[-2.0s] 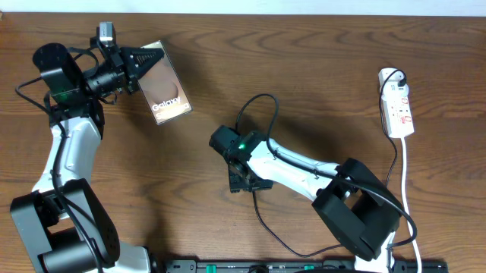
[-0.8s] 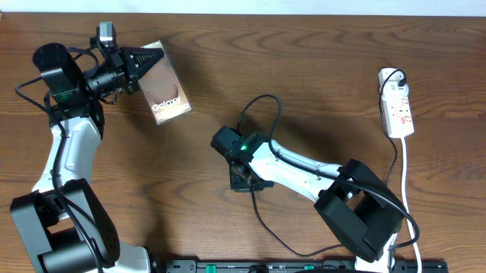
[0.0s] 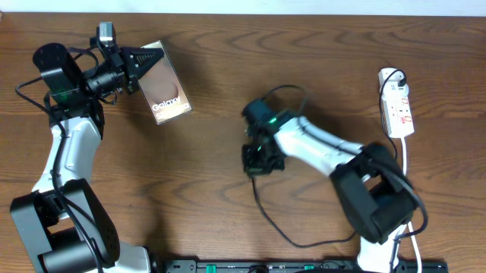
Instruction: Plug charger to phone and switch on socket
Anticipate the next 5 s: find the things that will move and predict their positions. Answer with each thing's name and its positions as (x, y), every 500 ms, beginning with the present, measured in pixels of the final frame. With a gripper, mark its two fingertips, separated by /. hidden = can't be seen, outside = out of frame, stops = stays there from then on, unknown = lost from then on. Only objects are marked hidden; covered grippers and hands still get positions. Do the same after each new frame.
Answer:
Galaxy smartphone: (163, 83) (160, 78) (168, 73) (173, 69) (176, 66) (182, 66) stops
black charging cable: (348, 240) (345, 211) (334, 208) (324, 202) (318, 195) (315, 193) stops
robot's left gripper: (162, 54)/(162, 53) (160, 48)/(160, 47) (161, 43)/(161, 43) (171, 37)/(171, 36) (169, 31)/(169, 31) (186, 34)/(186, 34) stops
robot's right gripper: (249, 172)/(249, 172) (244, 127)/(244, 127) (220, 137)/(220, 137) (210, 132)/(210, 132) (206, 120)/(206, 120) (205, 117)/(205, 117) (204, 117)/(204, 117) (204, 116)/(204, 116) (205, 115)/(205, 115) (207, 113)/(207, 113) (204, 116)/(204, 116)

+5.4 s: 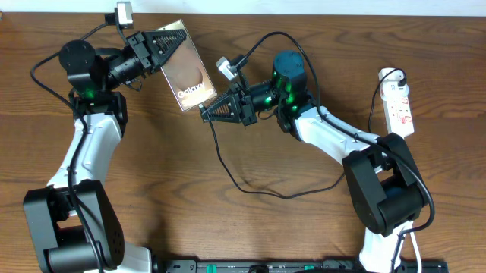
Galaxy smartphone: (184, 66) (183, 64) (182, 63) (180, 61) (179, 59) (177, 59) stops
robot's left gripper: (185, 35)/(185, 34) (184, 34)/(184, 33) (181, 31)/(181, 31) (179, 30)/(179, 30) (177, 27)/(177, 27) (174, 29)/(174, 28) stops
robot's right gripper: (204, 115)/(204, 115) (204, 114)/(204, 114) (202, 110)/(202, 110) (202, 107)/(202, 107) (201, 105)/(201, 105) (204, 98)/(204, 98) (204, 96)/(204, 96) (201, 102)/(201, 102) stops

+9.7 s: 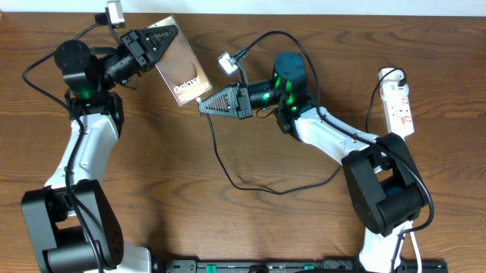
Galaxy smartphone: (178, 61) (178, 61) (156, 53) (159, 56) (164, 59) stops
black charging cable: (307, 187) (307, 187) (320, 195) (339, 212) (359, 231) (359, 231) (359, 231) (359, 231) (359, 230) (358, 230) (351, 220)
robot's left gripper: (176, 30)/(177, 30) (175, 29)/(175, 29) (148, 21)/(148, 20) (150, 23)/(150, 23) (159, 27)/(159, 26) stops
robot's right gripper: (201, 108)/(201, 108) (200, 108)/(200, 108) (212, 114)/(212, 114) (277, 122)/(277, 122) (301, 130)/(302, 130) (282, 133)/(316, 132) (279, 139)/(310, 142) (284, 136)/(302, 138) (291, 138)/(300, 139) (294, 139)/(294, 139) (258, 136)/(258, 136)

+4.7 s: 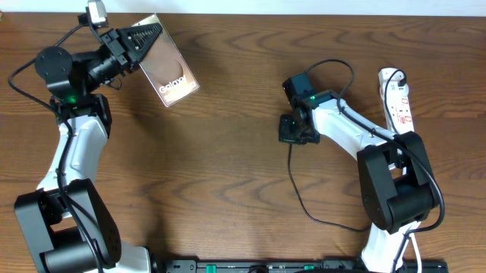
Galaxy smartphone: (164, 61) (164, 61) (164, 60) (163, 57) (165, 56) (172, 58) (175, 58) stops
black charging cable: (358, 230) (346, 214) (336, 208) (330, 202) (320, 196) (314, 192) (311, 190) stops
robot's left gripper: (160, 28)/(160, 28) (160, 29)/(160, 28) (160, 28)/(160, 28) (157, 24)/(157, 23) (159, 23)/(159, 23) (169, 25)/(169, 24) (173, 25)/(173, 25) stops
robot's right gripper: (289, 138)/(289, 138) (238, 131)/(238, 131) (228, 126)/(228, 126) (221, 123)/(221, 123) (210, 120)/(210, 120) (207, 110)/(207, 110) (202, 113)/(202, 113) (201, 111)/(201, 111) (202, 108)/(202, 108) stops

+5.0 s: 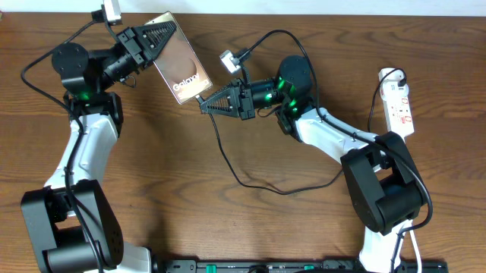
Galaxy smartphone: (176, 58) (176, 58) (177, 60) (174, 63) (171, 63) (172, 75) (184, 98) (194, 115) (198, 125) (197, 129) (197, 132)
black charging cable: (309, 188) (307, 187) (306, 187) (304, 186) (303, 185) (304, 186) (309, 198) (316, 207) (321, 208) stops
robot's left gripper: (175, 26)/(175, 26) (173, 26)/(173, 25) (178, 30)/(178, 30) (175, 31)/(175, 31) (168, 30)/(168, 30) (170, 40)/(171, 39) (187, 76)/(187, 76) (200, 94)/(200, 93) (201, 106)/(202, 106) (200, 108)/(201, 107) (198, 113)/(199, 112)
robot's right gripper: (202, 106)/(202, 106) (200, 104)/(200, 104) (199, 100)/(199, 94) (206, 93)/(207, 85) (244, 79)/(251, 86) (259, 113)/(281, 120) (270, 113)/(297, 116) (271, 116)/(299, 118) (268, 118)/(295, 119) stops

